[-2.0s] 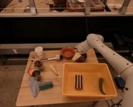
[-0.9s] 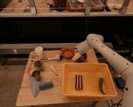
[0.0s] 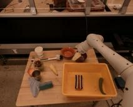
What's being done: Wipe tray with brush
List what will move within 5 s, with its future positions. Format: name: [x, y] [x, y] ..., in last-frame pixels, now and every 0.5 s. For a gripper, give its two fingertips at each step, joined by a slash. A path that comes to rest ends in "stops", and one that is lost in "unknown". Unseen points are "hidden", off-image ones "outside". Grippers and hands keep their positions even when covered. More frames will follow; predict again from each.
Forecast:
robot's right gripper: [72, 58]/[75, 48] [69, 55]/[69, 43] [68, 55]/[68, 42] [64, 54]/[63, 42] [58, 55]/[56, 43] [54, 57]/[52, 46] [52, 60]/[50, 50] [53, 62]/[52, 52] [54, 63]/[53, 53] [57, 63]/[56, 53] [57, 62]/[57, 55]

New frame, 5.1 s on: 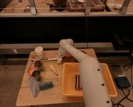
white dish brush with black grip: [52, 59] [52, 58] [54, 56] [64, 58] [75, 59] [79, 62] [83, 65] [82, 72] [81, 76] [81, 80] [83, 81]
robot's right gripper: [57, 61]/[57, 56] [58, 58]/[58, 57] [62, 56]/[62, 54] [70, 57]/[70, 55] [82, 60]/[82, 58] [88, 61]/[88, 59] [91, 65]/[91, 63] [91, 72]/[90, 70] [91, 73]/[90, 71] [89, 79]/[89, 77] [89, 87]/[89, 85]

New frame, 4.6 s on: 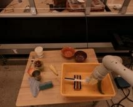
white dish brush with black grip: [80, 80] [83, 82] [86, 83] [82, 80] [78, 79] [79, 86] [85, 86] [84, 79] [80, 80] [75, 81] [80, 87]
orange plastic tray: [87, 80] [86, 80] [86, 80] [86, 80] [86, 80] [85, 80] [85, 80] [84, 80] [82, 80] [81, 80] [81, 80]
striped sponge: [78, 83] [77, 83] [77, 83] [77, 83] [77, 83] [76, 83] [76, 83] [75, 83] [74, 84] [73, 84] [73, 84]
green cucumber: [100, 86] [99, 86] [99, 86] [99, 86] [99, 86] [98, 85] [98, 85] [98, 85] [96, 84] [94, 83] [94, 83]
robot's right gripper: [88, 81]/[88, 79] [89, 87]/[89, 85] [94, 85]/[94, 83] [90, 79]/[90, 77] [85, 80]/[85, 78] [87, 88]/[87, 86] [94, 88]/[94, 86] [92, 79]/[92, 77] [83, 76]/[83, 74] [83, 81]/[82, 79] [88, 88]/[88, 85]

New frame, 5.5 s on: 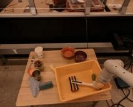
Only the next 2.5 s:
white dish brush with black grip: [87, 84] [87, 83] [87, 82] [87, 82] [87, 80] [86, 79]
robot's right gripper: [95, 86]/[95, 84] [95, 83]/[95, 81] [95, 83]/[95, 81] [96, 83]/[96, 81] [96, 83]/[96, 81] [92, 77]/[92, 75]

